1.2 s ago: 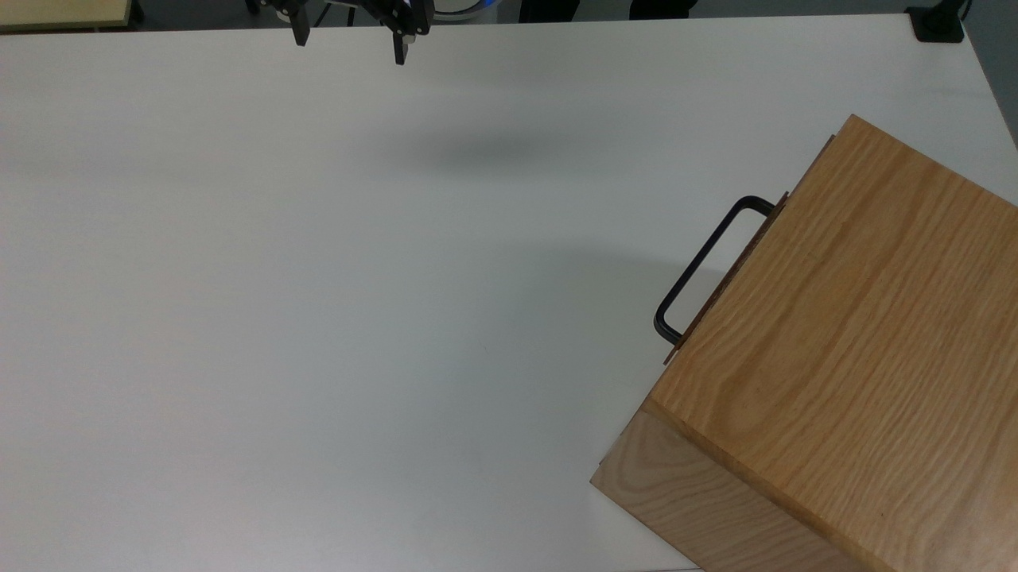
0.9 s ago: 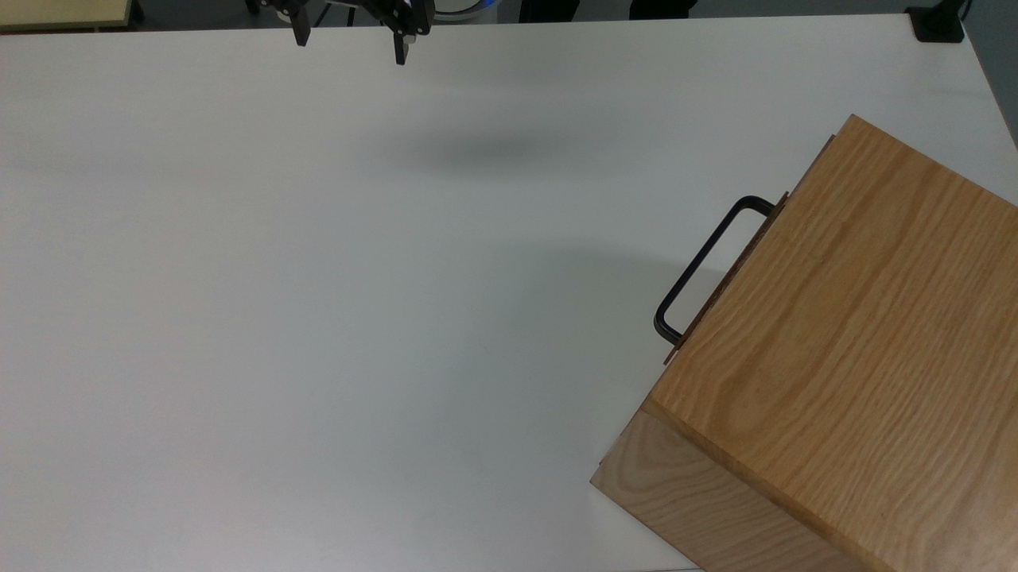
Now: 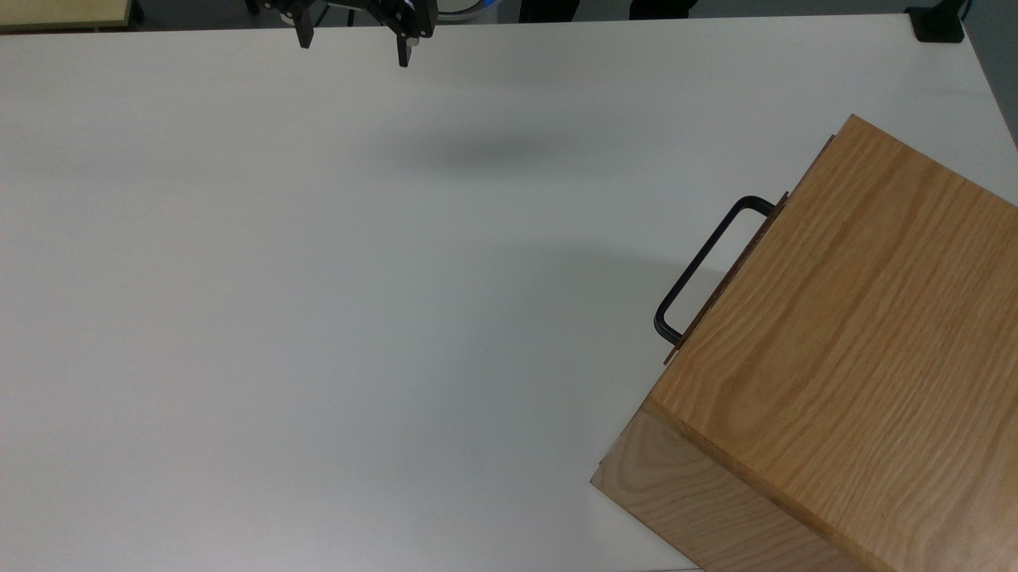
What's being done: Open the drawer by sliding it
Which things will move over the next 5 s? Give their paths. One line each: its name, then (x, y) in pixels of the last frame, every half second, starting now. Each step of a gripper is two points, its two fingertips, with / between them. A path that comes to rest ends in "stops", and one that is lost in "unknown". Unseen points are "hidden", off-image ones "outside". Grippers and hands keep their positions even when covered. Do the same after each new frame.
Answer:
gripper: (312, 41)/(401, 59) (315, 29)/(399, 57) (367, 55)/(444, 83) (468, 122)/(542, 146) (559, 173)/(636, 190) (630, 225)/(710, 237) (682, 252)/(736, 258) (696, 262)/(720, 264) (692, 260)/(725, 264) (686, 260)/(731, 265) (699, 270)/(720, 273)

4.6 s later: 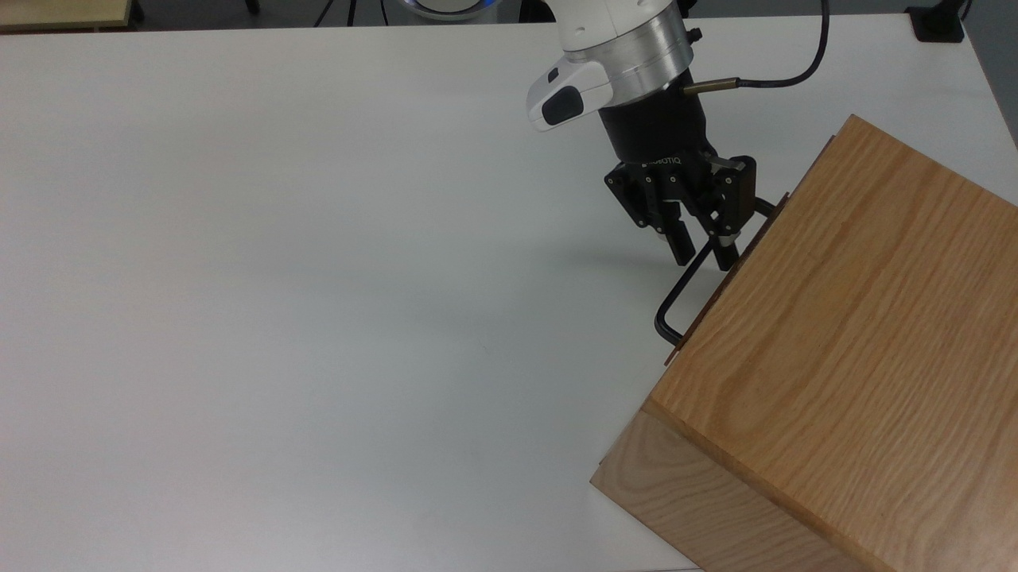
wooden drawer with black handle: (856, 378) (856, 378) (856, 378) (856, 378) (855, 378) (847, 372) (804, 344) (712, 283) (641, 237) (628, 229) (628, 229)
gripper: (688, 261)/(730, 265) (705, 270)/(721, 272) (701, 267)/(724, 271) (698, 268)/(721, 271) (700, 260)/(720, 263) (700, 257)/(712, 259) (663, 233)/(674, 235) (569, 170)/(578, 173) (494, 129)/(503, 132) (443, 68)/(483, 76) outside

